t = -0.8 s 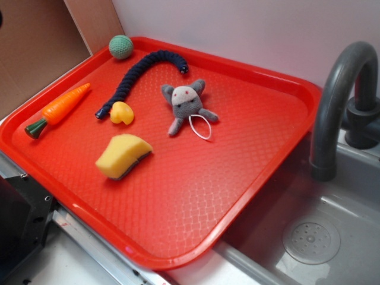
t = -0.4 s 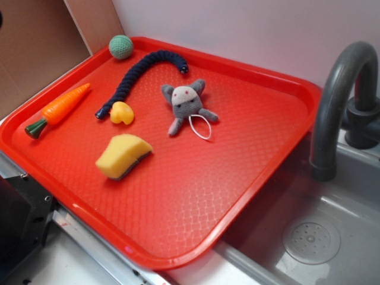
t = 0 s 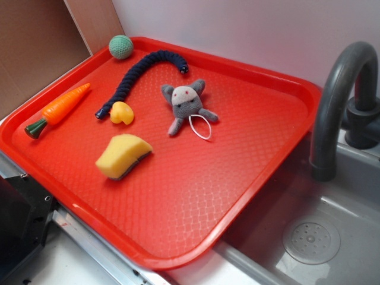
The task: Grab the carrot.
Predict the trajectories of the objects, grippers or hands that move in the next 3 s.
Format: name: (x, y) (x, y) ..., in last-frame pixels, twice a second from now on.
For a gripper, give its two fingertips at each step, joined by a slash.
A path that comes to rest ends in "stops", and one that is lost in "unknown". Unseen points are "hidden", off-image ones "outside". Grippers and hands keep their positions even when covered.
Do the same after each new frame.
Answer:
orange toy carrot: (58, 110) (58, 110) (58, 110) (58, 111) (60, 105) (64, 90) (68, 75)
robot's right gripper: outside (2, 62)/(27, 75) (24, 86)/(52, 100) (42, 111)/(69, 124) (56, 114)/(75, 124) (56, 112)/(74, 123) (69, 82)/(91, 89)

